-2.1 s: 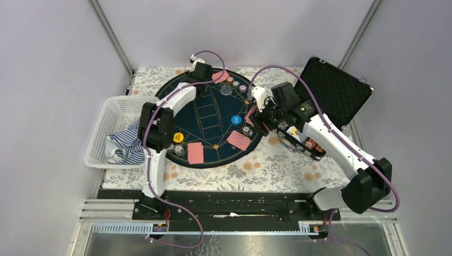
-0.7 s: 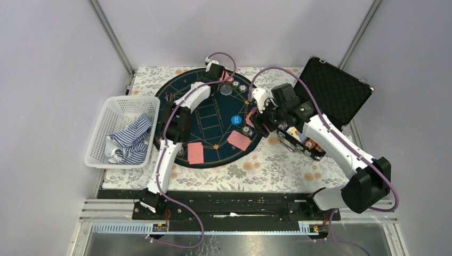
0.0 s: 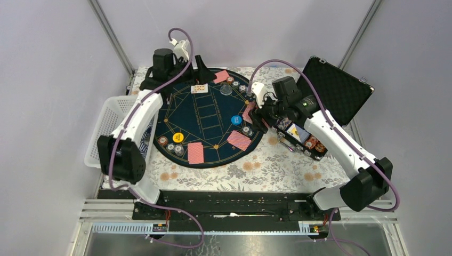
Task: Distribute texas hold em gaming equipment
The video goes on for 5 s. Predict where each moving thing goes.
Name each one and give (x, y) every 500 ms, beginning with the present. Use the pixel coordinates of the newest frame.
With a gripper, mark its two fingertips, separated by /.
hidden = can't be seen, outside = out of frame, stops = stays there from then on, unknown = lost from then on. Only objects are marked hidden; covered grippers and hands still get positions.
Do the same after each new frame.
playing card with dark pips: hidden hidden hidden hidden (242, 117) (241, 117) (230, 109) (202, 98) hidden hidden hidden
deck of red-backed cards: (250, 113) (244, 119) stops
left gripper: (216, 77)/(211, 81) (239, 117)/(237, 120) (240, 117)/(238, 120) (239, 117)/(237, 120) (238, 117)/(236, 120) (236, 117)/(235, 119) (222, 109)/(222, 111) (197, 100)/(196, 101) (190, 99)/(189, 102) (200, 101)/(200, 104) (207, 98)/(207, 101)
right gripper: (249, 113)/(252, 119) (242, 121)/(246, 126) stops

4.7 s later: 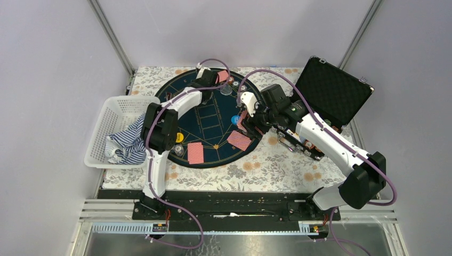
left gripper: (204, 100)/(205, 103) (209, 97)/(210, 100) (211, 96)/(212, 100) (221, 96)/(217, 100) (229, 106)/(225, 110) (239, 118)/(236, 121) (236, 119)/(235, 121) (236, 119)/(234, 121) (237, 120)/(235, 122) (227, 114)/(225, 117) (229, 113)/(227, 116)

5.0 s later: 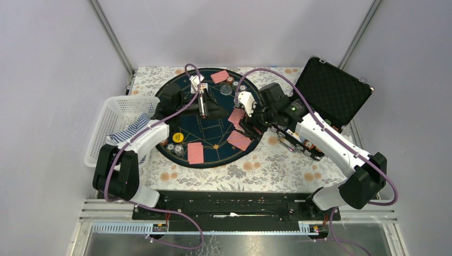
red-backed picture card: (238, 117) (239, 117) (219, 106) hidden hidden (203, 107) (203, 107) hidden hidden hidden hidden
left gripper: (230, 112)/(227, 116) (233, 117)/(232, 119) (211, 106)/(210, 108) (192, 107)/(191, 109) (195, 109)/(194, 111) (208, 107)/(208, 110) (214, 106)/(215, 109) (219, 110)/(220, 113) (227, 117)/(226, 119) (234, 122)/(231, 125) (236, 123)/(234, 125)

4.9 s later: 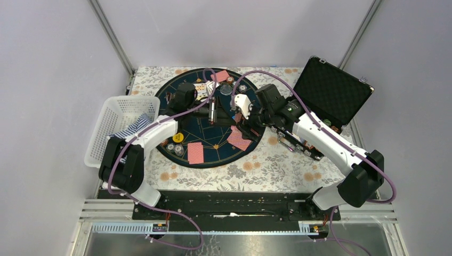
red-backed playing card: hidden (239, 123) (237, 121) (236, 122) (226, 115) (216, 109) (208, 106) (209, 117) stops
deck of red-backed cards: (239, 125) (239, 125) (239, 124) (237, 124) (236, 122) (235, 119) (233, 115) (230, 112) (230, 111) (230, 112) (230, 116)
left gripper: (237, 123)/(234, 125) (235, 123)/(233, 125) (230, 118)/(227, 122) (232, 121)/(231, 123) (221, 115)/(220, 117) (209, 108)/(209, 111) (201, 106)/(200, 107) (203, 116)/(202, 118) (203, 117)/(201, 119) (202, 115)/(198, 121) (201, 99)/(196, 103)
right gripper: (237, 126)/(241, 131) (237, 126)/(241, 131) (237, 125)/(241, 130) (236, 126)/(239, 131) (236, 123)/(239, 129) (236, 121)/(238, 126) (236, 118)/(237, 123) (235, 114)/(234, 121) (236, 112)/(234, 120) (236, 112)/(234, 120) (237, 118)/(235, 125)

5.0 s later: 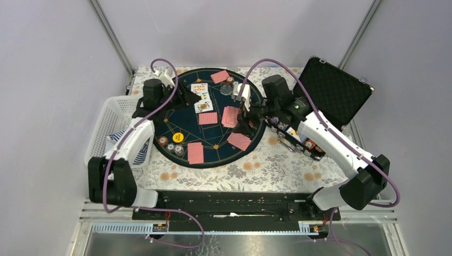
deck of red-backed cards: (230, 117) (231, 124) (231, 125) (231, 125) (231, 126) (231, 130) stops
left gripper: (201, 98)/(196, 102) (224, 114)/(220, 117) (227, 117)/(225, 119) (225, 120)/(223, 124) (233, 126)/(231, 129) (234, 127)/(232, 130) (234, 127)/(232, 130) (233, 126)/(231, 129) (230, 126)/(228, 129) (226, 125)/(224, 128) (223, 125)/(221, 127)
right gripper: (237, 118)/(235, 125) (238, 126)/(235, 133) (238, 127)/(235, 134) (238, 127)/(235, 134) (236, 127)/(235, 134) (233, 131)/(234, 137) stops

